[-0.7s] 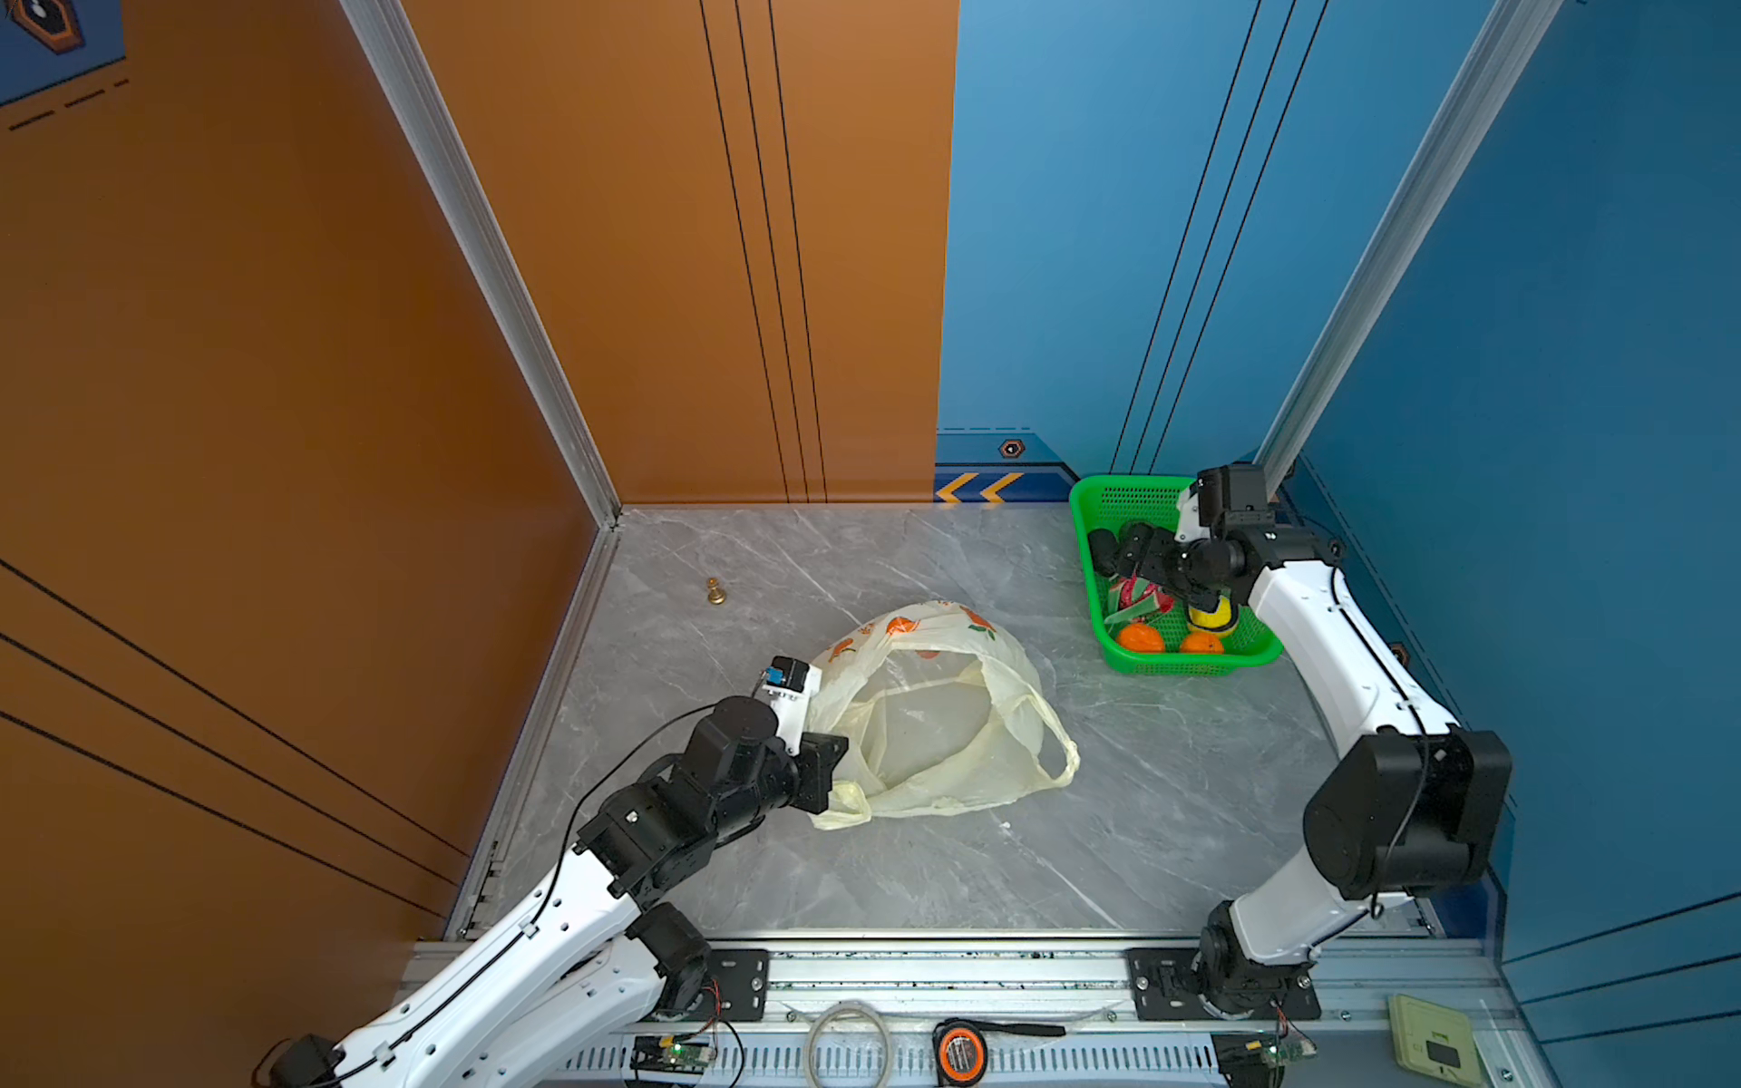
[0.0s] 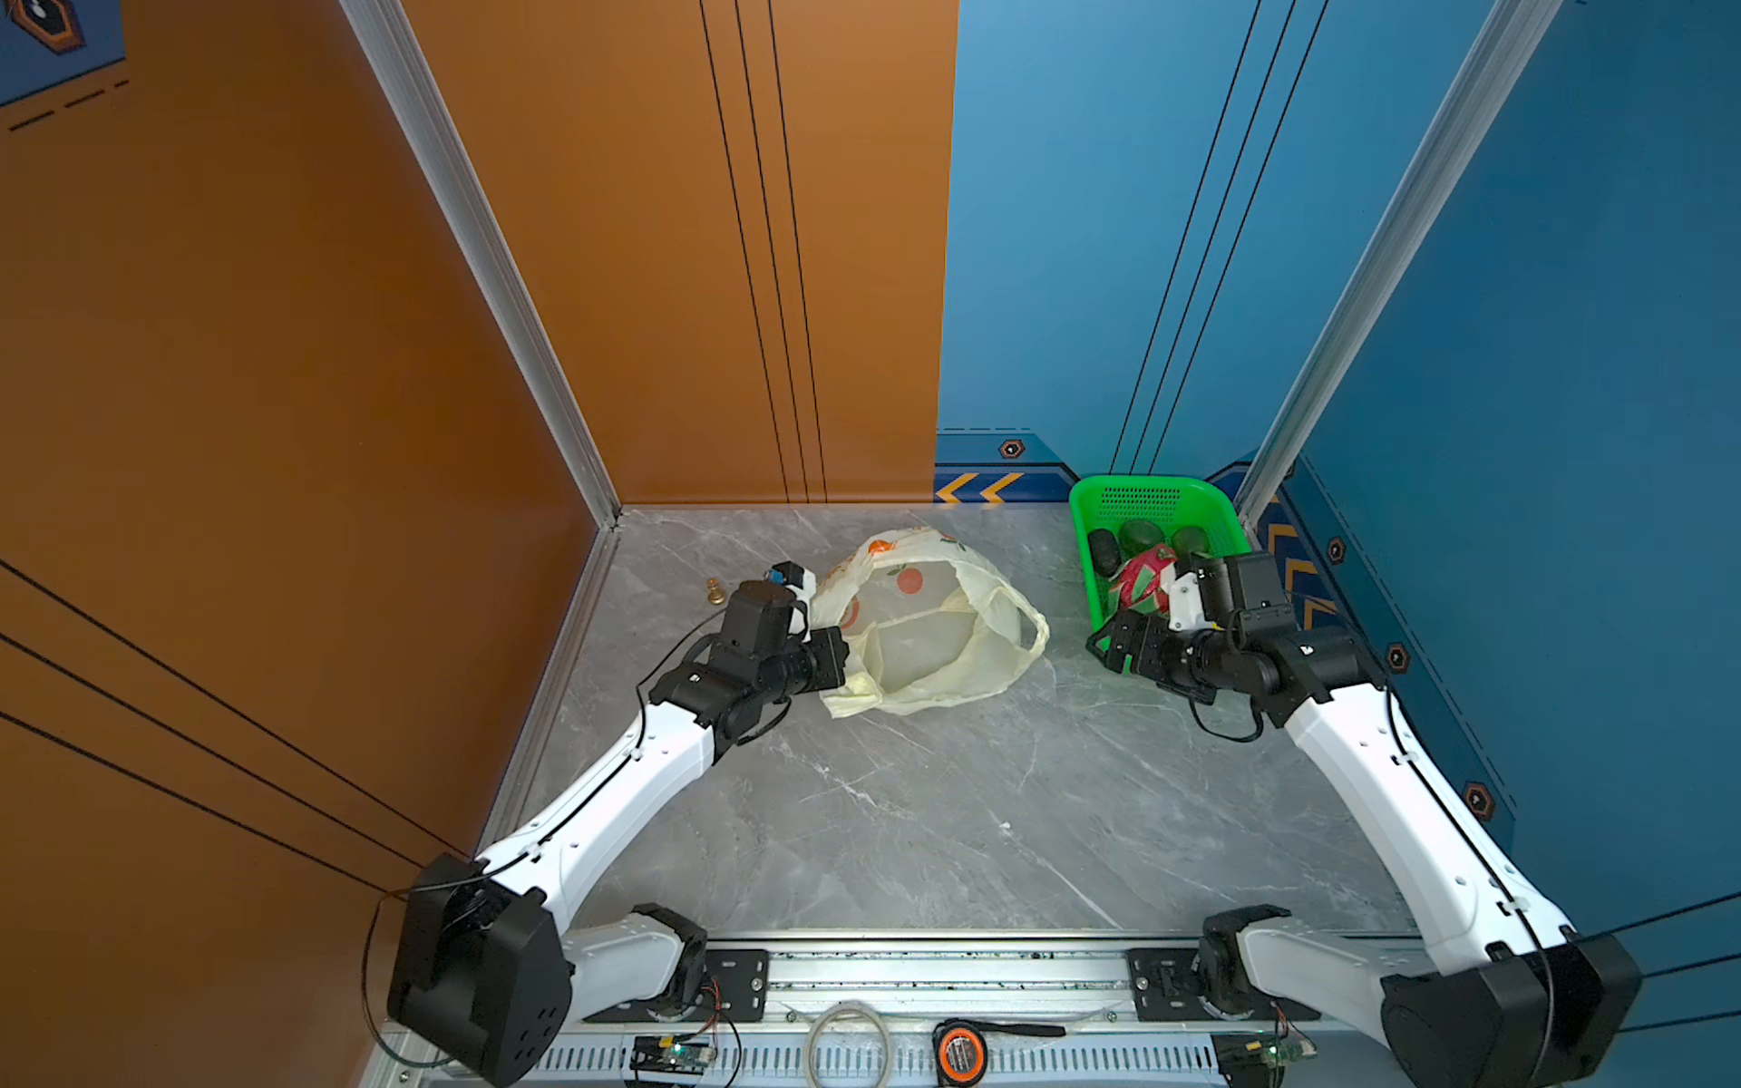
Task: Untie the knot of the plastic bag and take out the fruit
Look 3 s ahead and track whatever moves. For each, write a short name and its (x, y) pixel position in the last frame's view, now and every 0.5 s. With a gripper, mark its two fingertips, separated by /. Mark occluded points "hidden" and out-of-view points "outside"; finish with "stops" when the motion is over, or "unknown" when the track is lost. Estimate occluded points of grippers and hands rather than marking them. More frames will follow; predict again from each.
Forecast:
pale yellow plastic bag: (925, 626) (925, 571) stops
robot's left gripper: (848, 646)/(848, 646) (853, 608)/(870, 602) (807, 611)/(862, 597) (722, 678)/(788, 671) (689, 674)/(754, 671) (679, 665)/(744, 661) (678, 658)/(741, 653)
robot's right gripper: (1091, 644)/(1150, 667) (1089, 663)/(1150, 689) (1087, 664)/(1152, 688) (1100, 653)/(1169, 664) (1123, 656)/(1190, 661) stops

